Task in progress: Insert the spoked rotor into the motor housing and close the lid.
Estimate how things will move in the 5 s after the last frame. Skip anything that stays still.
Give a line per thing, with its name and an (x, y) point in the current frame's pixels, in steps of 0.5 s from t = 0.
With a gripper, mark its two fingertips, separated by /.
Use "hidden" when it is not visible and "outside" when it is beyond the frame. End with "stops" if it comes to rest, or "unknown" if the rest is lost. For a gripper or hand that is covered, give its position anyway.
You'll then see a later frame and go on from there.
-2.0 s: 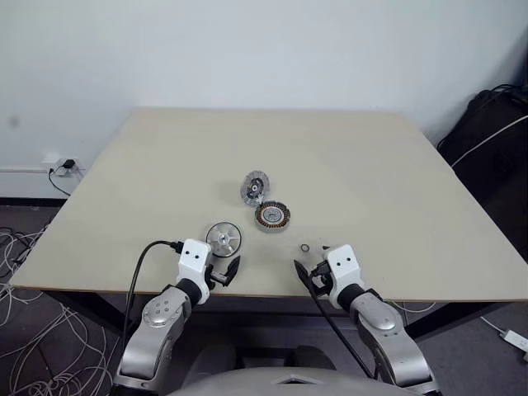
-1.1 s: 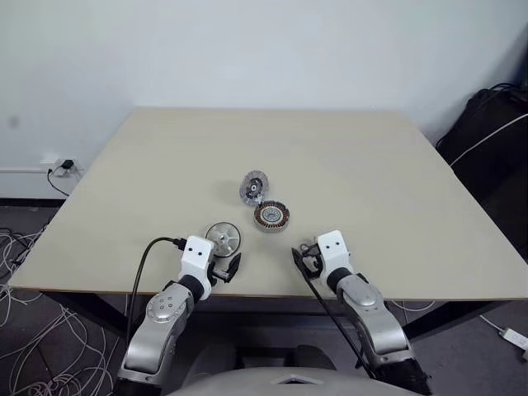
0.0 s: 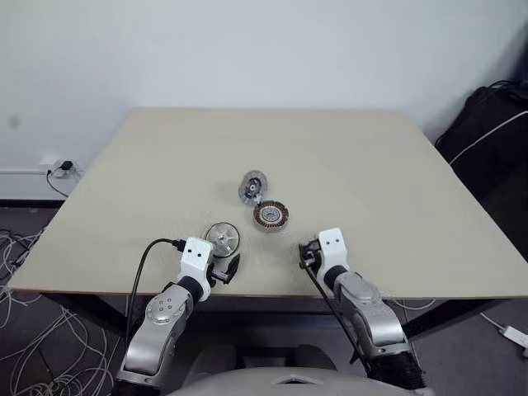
right gripper: (299, 243)/(305, 243) (271, 217)/(276, 215) (262, 212)/(266, 210) (262, 211)/(266, 209) (262, 210)/(266, 209) (258, 205)/(264, 203) (257, 209)/(262, 207) stops

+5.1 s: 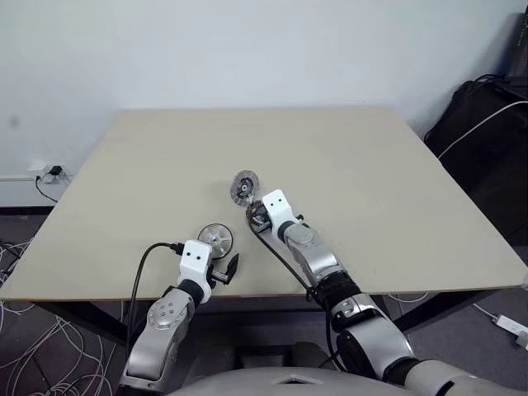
motor housing with copper coils: (263, 215) (263, 215) (263, 215) (263, 215) (263, 215) (263, 215) (265, 215) (269, 217) (279, 221) (285, 236) (285, 239)
round grey motor lid: (245, 188) (243, 188) (243, 188) (243, 188) (243, 188) (245, 188) (248, 188) (256, 187) (262, 194) (266, 207) (267, 209)
right gripper: (257, 212)/(262, 210) (257, 212)/(262, 210) (255, 209)/(260, 208) (248, 209)/(253, 206) (259, 210)/(264, 208) (259, 216)/(265, 213) (257, 219)/(263, 215) (260, 218)/(266, 215) (276, 224)/(281, 220) (282, 238)/(287, 234) (281, 239)/(286, 236)

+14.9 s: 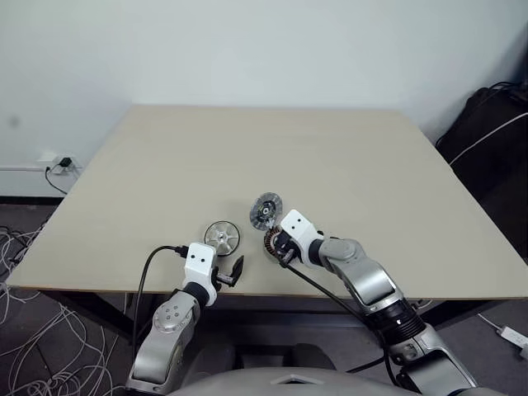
silver spoked rotor: (222, 238) (222, 238) (222, 238) (225, 237) (227, 237) (228, 230) (223, 221) (231, 200) (271, 201) (291, 219) (286, 228)
left gripper: (211, 247)/(244, 255) (210, 245)/(244, 253) (198, 240)/(229, 242) (199, 248)/(223, 242) (218, 242)/(237, 237) (222, 236)/(229, 234) (216, 227)/(219, 227) (222, 209)/(225, 207) (261, 211)/(263, 208) (277, 227)/(279, 223) (275, 233)/(277, 230)
right gripper: (275, 241)/(280, 238) (278, 241)/(283, 237) (285, 236)/(296, 226) (293, 238)/(310, 228) (297, 245)/(314, 233) (298, 246)/(315, 233) (299, 248)/(317, 236) (300, 254)/(319, 242) (303, 270)/(324, 257) (305, 278)/(324, 263) (305, 279)/(324, 264)

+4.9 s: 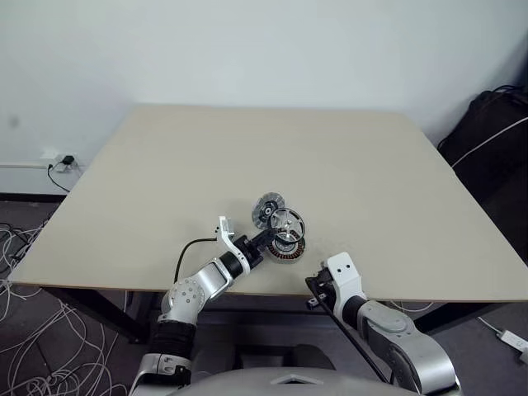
round grey motor lid: (268, 211) (268, 211) (268, 211) (271, 210) (271, 210) (271, 210) (271, 210) (272, 210) (277, 211) (288, 212) (298, 212)
silver spoked rotor: (286, 226) (287, 233) (287, 241) (286, 243) (286, 243) (285, 243) (285, 243) (285, 243) (287, 243) stops
left gripper: (275, 232)/(276, 229) (277, 238)/(278, 234) (282, 240)/(283, 236) (276, 230)/(281, 233) (246, 223)/(260, 227) (247, 240)/(257, 239) (253, 251)/(261, 249) (256, 252)/(264, 251) (258, 249)/(266, 248) (262, 241)/(270, 240) (264, 235)/(271, 233)
right gripper: (305, 279)/(324, 264) (306, 279)/(324, 264) (306, 279)/(324, 264) (304, 276)/(324, 262) (300, 250)/(320, 239) (287, 244)/(303, 229) (285, 247)/(300, 232) (286, 260)/(301, 241) (283, 265)/(299, 242) (282, 262)/(298, 241) (278, 251)/(294, 236)

